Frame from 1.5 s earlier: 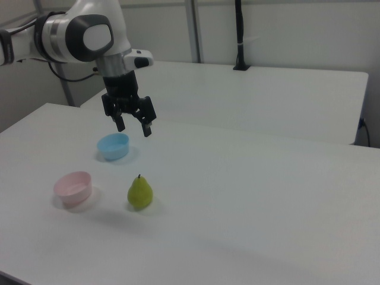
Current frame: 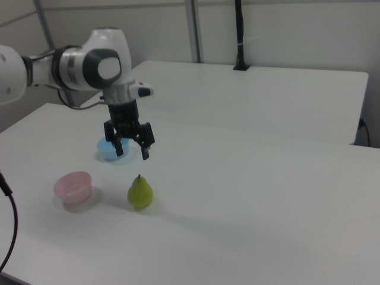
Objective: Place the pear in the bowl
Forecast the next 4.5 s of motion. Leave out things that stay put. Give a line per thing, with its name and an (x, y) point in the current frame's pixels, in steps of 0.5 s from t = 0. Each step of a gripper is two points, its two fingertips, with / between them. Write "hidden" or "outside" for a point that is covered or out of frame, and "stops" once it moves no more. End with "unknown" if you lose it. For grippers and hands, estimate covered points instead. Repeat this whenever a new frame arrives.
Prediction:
green pear: (140, 193) (139, 193) (133, 189) (112, 170) (91, 152) (81, 161) (75, 177) (74, 181) stops
gripper: (146, 158)/(122, 155) (150, 182)/(126, 180) (147, 193)/(129, 192) (144, 168)/(127, 167) (106, 148)/(89, 147) (84, 159)/(67, 159) (84, 175)/(68, 175) (87, 171)/(64, 172) (95, 146)/(70, 144) (137, 141)/(114, 136)

